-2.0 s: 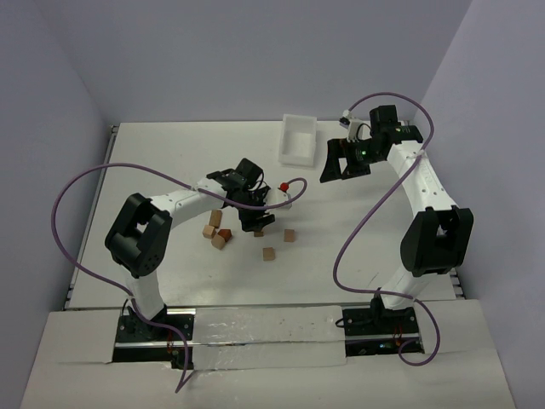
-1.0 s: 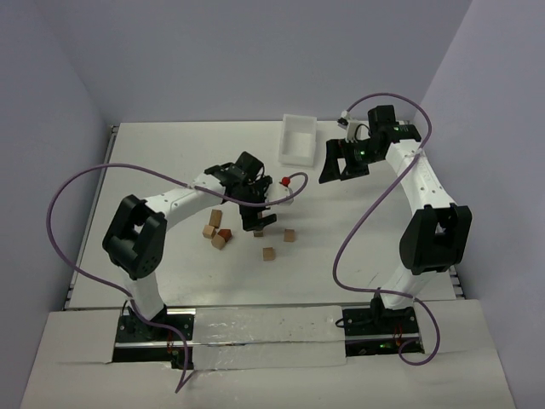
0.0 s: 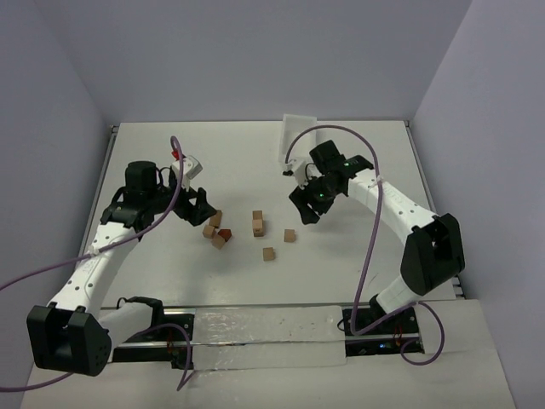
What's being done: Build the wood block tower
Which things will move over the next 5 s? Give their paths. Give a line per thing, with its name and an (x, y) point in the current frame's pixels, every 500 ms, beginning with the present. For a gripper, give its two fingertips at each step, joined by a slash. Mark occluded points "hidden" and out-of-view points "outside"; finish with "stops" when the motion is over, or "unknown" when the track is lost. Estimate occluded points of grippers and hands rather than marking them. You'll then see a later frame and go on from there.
light wooden cube: (290, 235) (289, 235) (288, 238) (285, 250) (279, 264) (280, 262) (281, 260) (281, 257) (278, 256) (276, 254) (273, 255)
robot's right gripper: (304, 222)/(314, 209) (292, 236)/(297, 223) (288, 241)/(293, 230) (286, 253)/(288, 245) (279, 268)/(280, 257) (279, 274)/(279, 263) (284, 268)/(285, 258) (281, 261)/(281, 251) (278, 258)/(278, 248) (275, 260)/(275, 250) (273, 261)/(273, 251)

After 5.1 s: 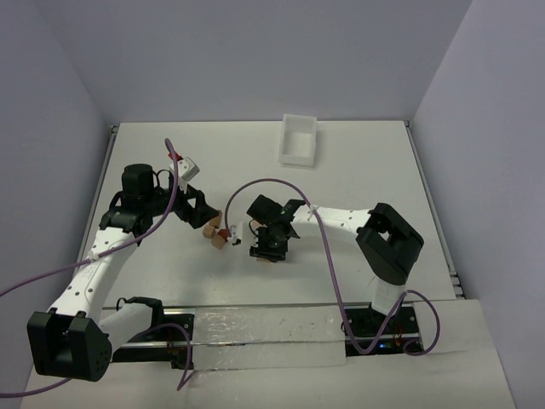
robot's left gripper: (202, 194)/(219, 211) (202, 194)/(219, 211) (202, 195)/(219, 212) (197, 193)/(216, 209) (182, 189)/(205, 201) (175, 189)/(200, 200) (176, 195)/(200, 206) (176, 198)/(200, 208) stops
robot's right gripper: (273, 261)/(273, 251) (273, 261)/(273, 249) (271, 265)/(272, 243) (268, 239)/(280, 210) (270, 237)/(296, 222) (259, 243)/(287, 234) (256, 246)/(285, 239) (254, 251)/(283, 246) (256, 257)/(284, 251) (254, 255)/(281, 250) (258, 254)/(279, 251)

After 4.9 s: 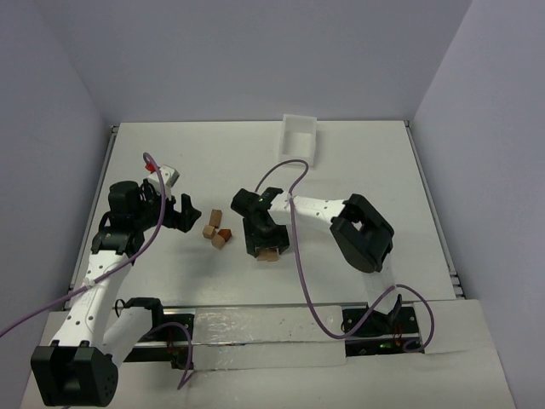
light wooden cube: (272, 255) (280, 249) (306, 222) hidden (307, 213) stops
light wooden cube: (262, 254) (269, 249) (295, 225) hidden (306, 221) (307, 222) (307, 222) hidden (304, 224) stops
robot's right gripper: (257, 255)/(280, 251) (265, 250)/(285, 248) (297, 226)/(315, 217) (309, 224)/(310, 207) (308, 226)/(305, 210) (308, 227)/(305, 211) (306, 232)/(303, 210) (303, 230)/(302, 208) (320, 211)/(324, 201) (318, 212)/(322, 203) (312, 215)/(316, 207)

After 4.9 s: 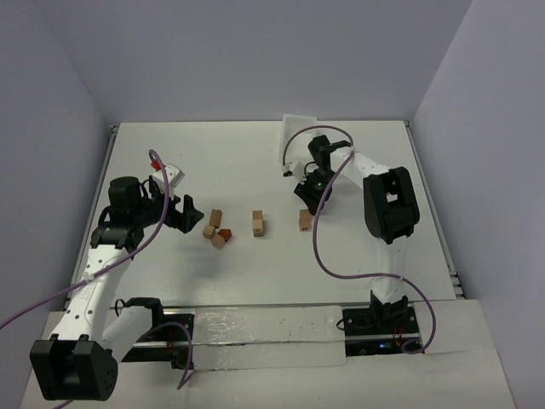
robot's left gripper: (181, 199)/(203, 213) (181, 199)/(203, 213) (183, 199)/(204, 214) (185, 200)/(205, 215) (185, 200)/(205, 216) (185, 200)/(205, 216) (185, 200)/(205, 216) (185, 202)/(206, 216) (181, 194)/(202, 206) (169, 193)/(191, 200) (170, 193)/(192, 200)
robot's right gripper: (312, 214)/(316, 206) (311, 216)/(316, 206) (323, 222)/(324, 199) (312, 232)/(310, 209) (303, 232)/(302, 208) (303, 232)/(302, 212) (303, 228)/(302, 212) (278, 213)/(279, 195) (263, 222)/(264, 205) (258, 227)/(259, 209) (259, 227)/(259, 210)

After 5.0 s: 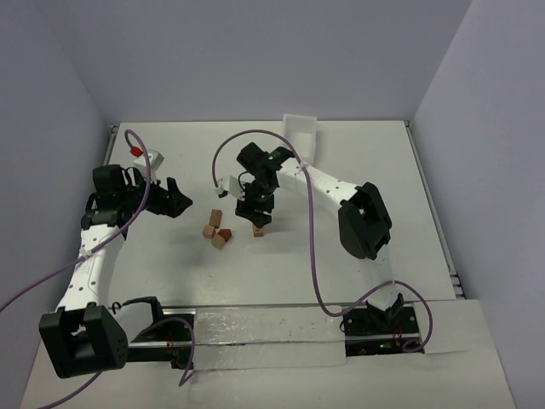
robot's left gripper: (170, 193)/(192, 200) (170, 193)/(191, 200) (170, 192)/(191, 200) (170, 192)/(191, 200) (170, 193)/(191, 200) (170, 193)/(191, 200) (170, 192)/(191, 200) (170, 192)/(191, 200) (170, 192)/(191, 199) (171, 193)/(192, 201) (173, 204)/(191, 215)
robot's right gripper: (258, 227)/(259, 210) (257, 226)/(258, 209) (256, 226)/(257, 208) (256, 227)/(257, 209) (256, 229)/(257, 206) (255, 231)/(255, 207) (257, 228)/(255, 208) (258, 227)/(256, 208) (260, 230)/(256, 207) (257, 229)/(256, 204) (254, 196)/(260, 167)

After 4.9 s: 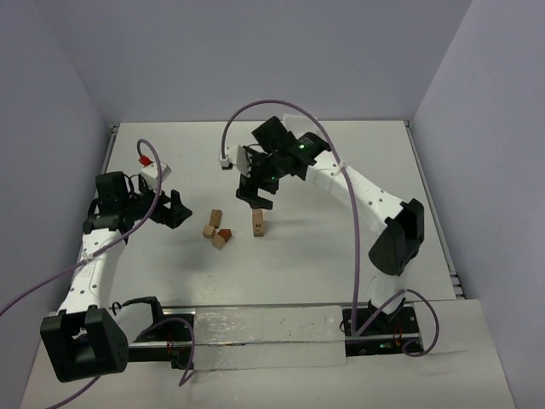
robot's left gripper: (171, 199)/(191, 211) (196, 218)/(207, 227) (200, 225)/(209, 229) (204, 227)/(211, 230) (207, 227)/(211, 230) (207, 230)/(210, 233) (204, 237)/(207, 240) (198, 234)/(209, 243) (196, 222)/(218, 236) (200, 228)/(222, 242) (206, 231)/(224, 243)
robot's right gripper: (253, 207)/(256, 178) (285, 185)/(300, 163) (295, 194)/(313, 174) (293, 195)/(311, 175) (293, 197)/(310, 177) (293, 197)/(310, 177) (292, 197)/(310, 177) (292, 198)/(309, 178) (292, 200)/(309, 181) stops

